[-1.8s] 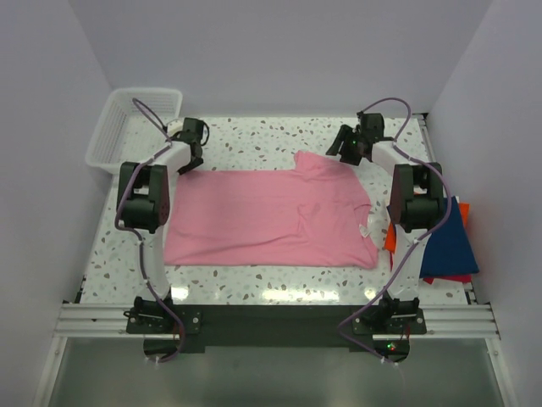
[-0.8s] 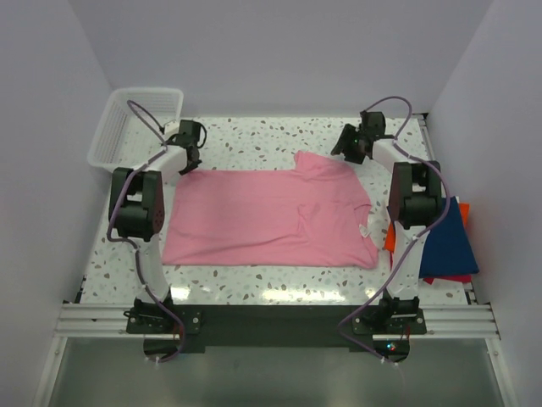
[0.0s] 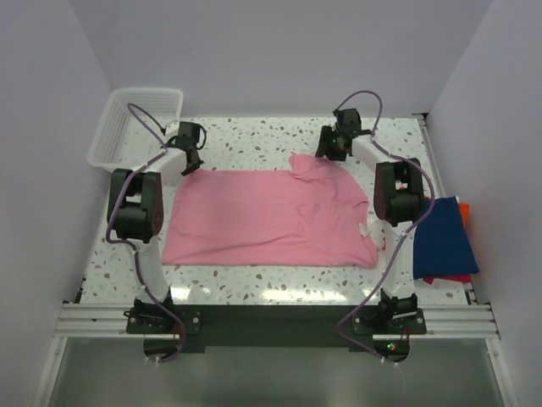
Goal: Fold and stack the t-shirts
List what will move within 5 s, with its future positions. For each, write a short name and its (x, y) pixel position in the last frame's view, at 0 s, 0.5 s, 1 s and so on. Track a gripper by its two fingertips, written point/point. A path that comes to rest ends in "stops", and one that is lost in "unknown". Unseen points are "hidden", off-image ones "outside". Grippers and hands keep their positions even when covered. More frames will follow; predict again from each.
robot's left gripper: (190, 169)/(190, 169) (190, 168)/(190, 168) (191, 168)/(191, 168) (191, 168)/(191, 168) (191, 168)/(191, 168) (192, 168)/(192, 168) (192, 168)/(192, 168) (192, 168)/(192, 168) (192, 165)/(192, 165) (187, 163)/(187, 163) (180, 176)/(180, 176)
robot's right gripper: (317, 156)/(329, 159) (328, 159)/(331, 160) (330, 159)/(341, 160) (319, 155)/(330, 156) (318, 158)/(325, 158) (322, 159)/(322, 159) (325, 148)/(325, 148) (333, 127)/(333, 127) (339, 144)/(339, 144) (352, 154)/(352, 154) (359, 183)/(359, 183)

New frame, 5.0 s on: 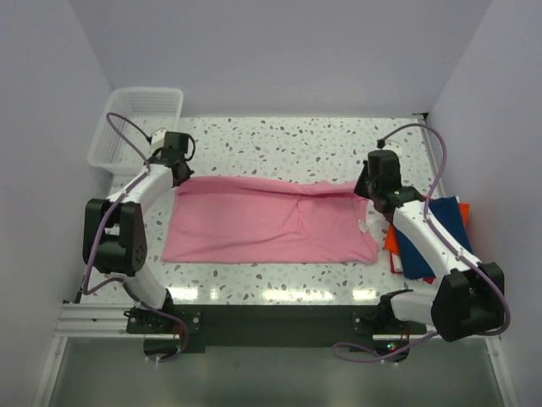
robot's left gripper: (179, 177)/(179, 177) (177, 191)/(177, 191) (176, 200)/(176, 200) (168, 206)/(177, 198) (198, 201)/(205, 196) (207, 199)/(215, 197) (208, 202)/(216, 201) (208, 203)/(216, 202) (208, 204)/(216, 203) (211, 206)/(219, 205) (265, 219)/(273, 220)
robot's right gripper: (360, 185)/(360, 185) (360, 201)/(360, 201) (358, 214)/(358, 214) (348, 221)/(362, 227) (335, 199)/(349, 203) (318, 193)/(331, 195) (323, 201)/(324, 201) (321, 212)/(321, 212) (305, 229)/(305, 229) (295, 229)/(301, 231) (334, 203)/(345, 208)

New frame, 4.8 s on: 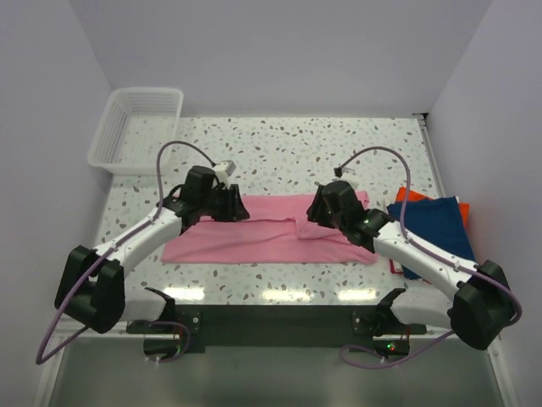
robot's left gripper: (241, 215)/(249, 216) (293, 223)/(302, 226) (302, 226)/(307, 228) (301, 233)/(301, 233) (297, 239)/(297, 239) (297, 239)/(297, 239) (298, 237)/(298, 237) (295, 230)/(298, 231) (256, 207)/(263, 208) (184, 209)/(192, 204) (180, 219)/(189, 213)
robot's right gripper: (309, 211)/(321, 214) (342, 209)/(354, 213) (343, 210)/(354, 214) (344, 216)/(356, 219) (339, 220)/(351, 224) (342, 224)/(343, 224) (351, 223)/(352, 223) (350, 240)/(352, 241) (343, 213)/(356, 217) (302, 215)/(314, 214) (288, 221)/(299, 219)

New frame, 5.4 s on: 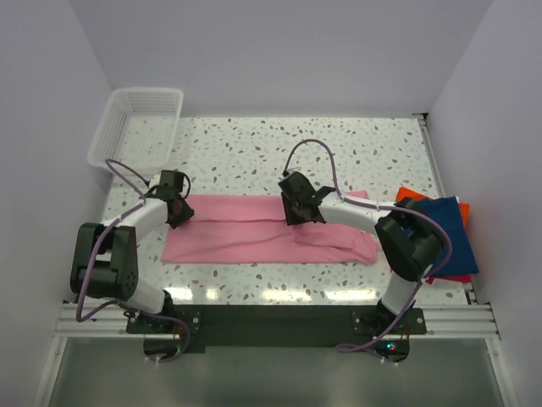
pink t-shirt: (270, 229) (270, 229) (270, 229) (270, 229) (270, 229) (270, 230) (270, 230) (270, 230) (269, 225) (265, 217) (273, 207)
robot's left gripper: (181, 221)/(187, 217) (183, 217)/(183, 217) (180, 211)/(180, 211) (179, 210)/(179, 210) (179, 210)/(179, 210) (179, 210)/(179, 210) (177, 216)/(181, 213) (191, 203)/(197, 200) (208, 231)/(209, 230) (212, 234)/(213, 234) (254, 243)/(255, 243)
robot's right gripper: (290, 219)/(299, 218) (295, 218)/(295, 218) (298, 217)/(298, 217) (294, 222)/(302, 220) (299, 224)/(300, 224) (304, 221)/(304, 221) (296, 231)/(308, 228) (310, 216)/(327, 217) (328, 243)/(337, 245) (320, 212)/(329, 214) (308, 158)/(318, 157)

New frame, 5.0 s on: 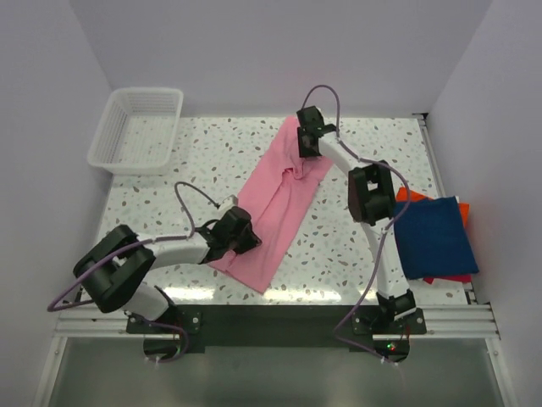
pink t-shirt: (274, 206) (281, 203) (281, 203) (281, 203) (281, 203) (281, 203) (280, 203) (279, 206) (279, 206) (283, 207) (289, 208)
robot's left gripper: (260, 243)/(260, 242) (275, 241)/(278, 240) (255, 237)/(264, 236) (250, 261)/(257, 261) (259, 264)/(264, 264) (262, 266)/(262, 266) (259, 270)/(259, 270) (255, 273)/(256, 273) (250, 254)/(254, 254) (246, 256)/(247, 256) (262, 262)/(263, 262)
robot's right gripper: (307, 155)/(316, 154) (294, 143)/(316, 138) (298, 126)/(322, 129) (300, 234)/(319, 237) (298, 233)/(316, 236) (301, 235)/(316, 238) (307, 234)/(314, 236) (310, 233)/(316, 235) (297, 197)/(304, 199) (296, 187)/(303, 188) (300, 183)/(308, 183)

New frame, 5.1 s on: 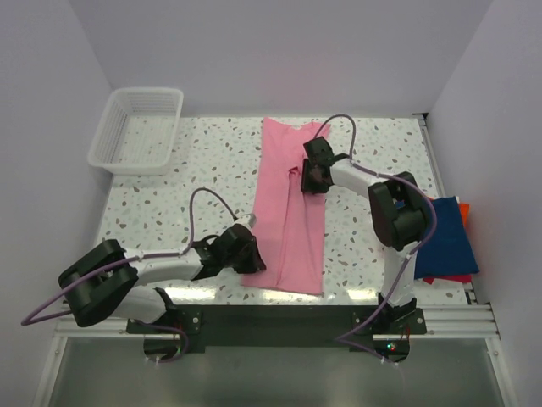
pink t-shirt: (290, 209) (291, 214) (291, 215) (292, 215) (292, 215) (294, 211) (295, 198) (296, 189) (296, 184) stops
robot's left gripper: (264, 268)/(264, 268) (254, 266)/(260, 266) (238, 280)/(250, 280) (235, 282)/(244, 281) (243, 286)/(245, 286) (248, 289)/(248, 289) (273, 231)/(273, 231) (273, 207)/(273, 207) (271, 190)/(271, 190) (271, 183)/(272, 183) (264, 179)/(270, 177)
robot's right gripper: (305, 191)/(314, 192) (310, 197)/(324, 198) (324, 269)/(337, 274) (320, 296)/(332, 301) (314, 298)/(321, 302) (324, 292)/(324, 292) (314, 247)/(314, 247) (319, 208)/(319, 208) (323, 193)/(323, 193) (325, 190)/(325, 190) (328, 178)/(333, 183)

